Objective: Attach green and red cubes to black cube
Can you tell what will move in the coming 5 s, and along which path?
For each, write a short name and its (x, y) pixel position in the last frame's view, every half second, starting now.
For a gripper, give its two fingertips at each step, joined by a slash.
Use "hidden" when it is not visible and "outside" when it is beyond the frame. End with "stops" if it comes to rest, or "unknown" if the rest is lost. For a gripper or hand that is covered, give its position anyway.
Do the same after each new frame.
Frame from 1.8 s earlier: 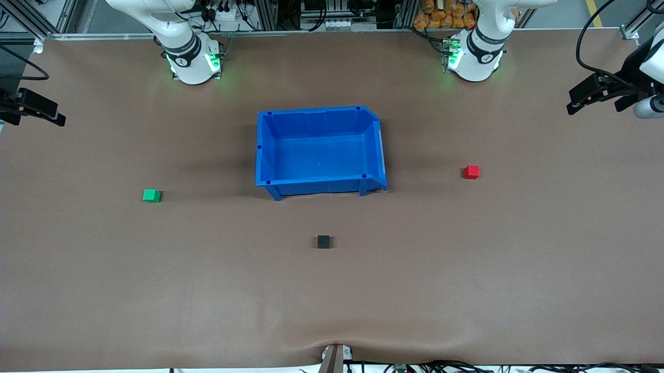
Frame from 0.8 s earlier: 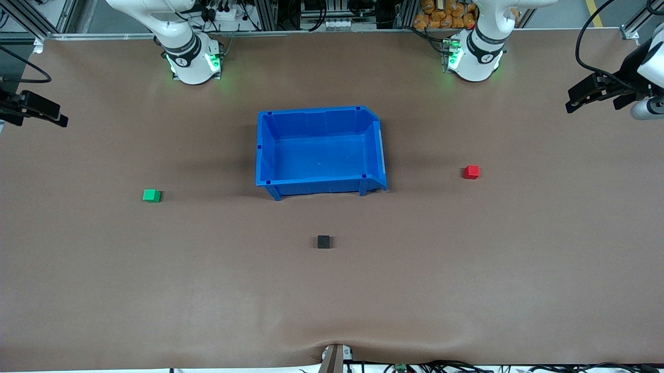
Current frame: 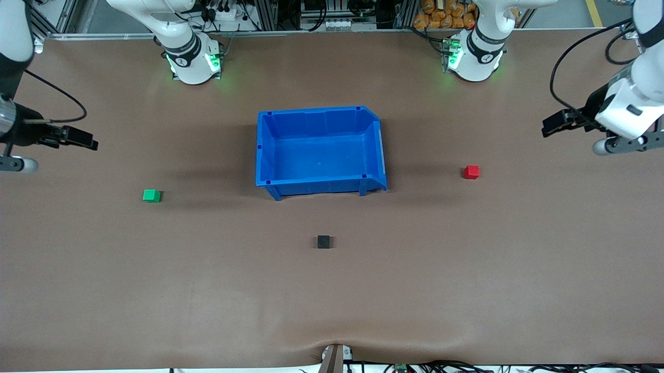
robot's left gripper: (547, 136)/(586, 130) (523, 155)/(557, 150) (507, 169)/(539, 165) (484, 174)/(513, 171) (473, 176)/(496, 174) (466, 174)/(486, 173) (466, 173)/(482, 172) (466, 175)/(482, 174) (467, 176)/(478, 176) (466, 180)/(476, 178) (461, 190)/(470, 185)
robot's right gripper: (60, 145)/(95, 146) (86, 165)/(117, 167) (109, 182)/(138, 183) (122, 191)/(149, 192) (130, 197)/(156, 198) (135, 197)/(160, 198) (137, 197)/(161, 198) (146, 198)/(156, 198) (146, 198)/(156, 198) (144, 198)/(155, 198) (133, 197)/(144, 196)

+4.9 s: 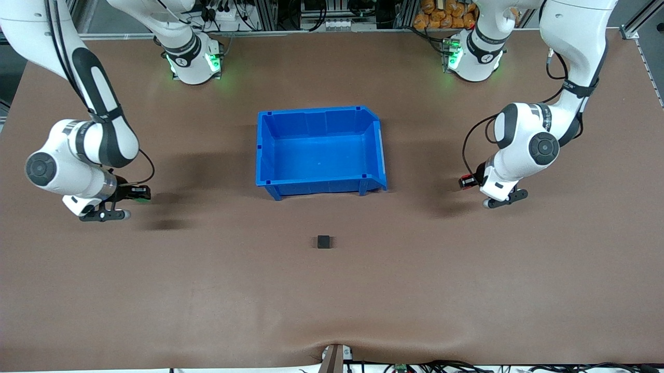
green cube: (142, 196) (129, 198) (120, 205) (112, 211) (110, 213) hidden hidden hidden hidden hidden hidden
red cube: (467, 181) (455, 190) (438, 205) (419, 221) (408, 225) (394, 225) (380, 225) (365, 223) (356, 226) (350, 230) (344, 232)
robot's left gripper: (463, 187)/(473, 184) (453, 197)/(461, 189) (437, 212)/(441, 201) (418, 229)/(418, 217) (408, 233)/(407, 221) (400, 231)/(399, 219) (383, 230)/(382, 219) (365, 228)/(364, 217) (356, 232)/(356, 221) (350, 237)/(350, 226) (346, 239)/(346, 228)
robot's right gripper: (137, 197)/(148, 196) (124, 200)/(135, 197) (115, 208)/(126, 202) (107, 217)/(116, 207) (109, 221)/(115, 209) (139, 234)/(143, 221) (169, 246)/(171, 232) (200, 247)/(201, 234) (241, 243)/(241, 231) (262, 243)/(263, 231) (265, 244)/(266, 232)

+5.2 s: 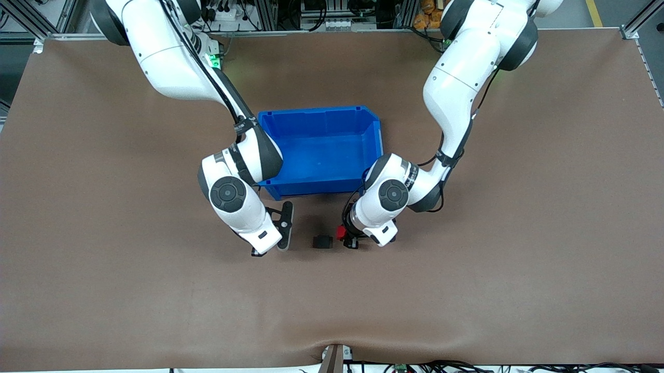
red cube: (342, 233) (341, 235) (340, 237) (338, 238) (337, 238) (336, 238) (336, 238) (336, 238) (332, 239) stops
robot's left gripper: (343, 238)/(343, 227) (341, 244)/(340, 232) (340, 244)/(340, 233) (339, 244)/(339, 233) (338, 245)/(338, 234) (337, 245)/(337, 234) (336, 246)/(336, 235) (336, 246)/(336, 235) (332, 246)/(331, 235) stops
robot's right gripper: (266, 246)/(268, 234) (273, 251)/(275, 239) (276, 256)/(279, 244) (284, 255)/(286, 243) (287, 255)/(289, 243) (287, 256)/(290, 244) (287, 256)/(290, 245) (289, 256)/(292, 245) (290, 256)/(293, 244) (293, 245)/(297, 233) (302, 237)/(306, 226)

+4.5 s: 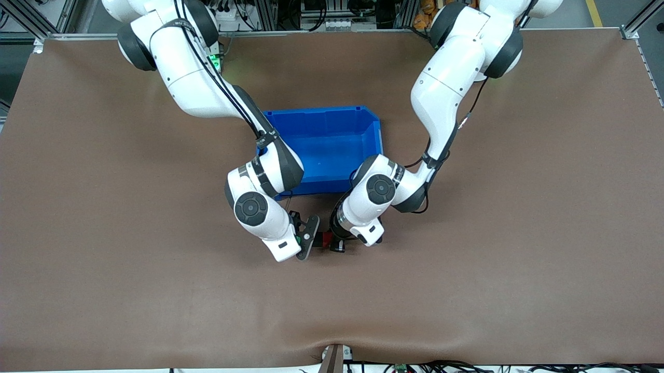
robot's right gripper: (293, 246)/(297, 235) (301, 237)/(305, 226) (303, 241)/(307, 231) (303, 243)/(306, 232) (303, 244)/(306, 233) (303, 244)/(307, 233) (303, 244)/(307, 233) (304, 245)/(307, 234) (304, 246)/(307, 235) (310, 250)/(317, 229) (308, 252)/(316, 225)

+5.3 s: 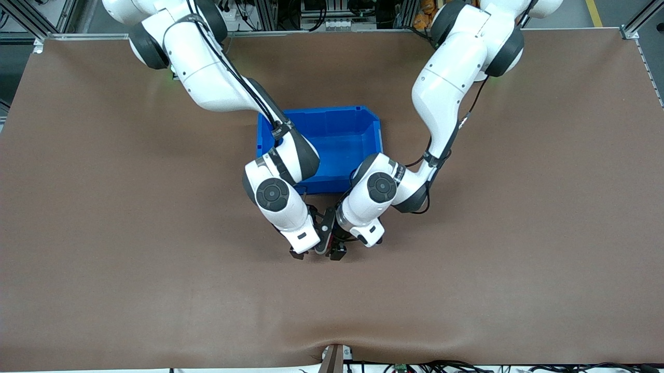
robot's left gripper: (328, 254)/(327, 227) (329, 245)/(329, 215) (369, 234)/(373, 199) (441, 217)/(448, 179) (506, 174)/(525, 140) (542, 151)/(573, 125) (560, 130)/(597, 112) (568, 116)/(607, 102) (570, 111)/(610, 97) (575, 111)/(618, 103) (578, 111)/(624, 104)
robot's right gripper: (305, 251)/(314, 224) (289, 250)/(299, 221) (244, 261)/(259, 233) (167, 263)/(192, 236) (107, 232)/(139, 215) (76, 167)/(114, 163) (56, 134)/(93, 137) (45, 128)/(84, 132) stops

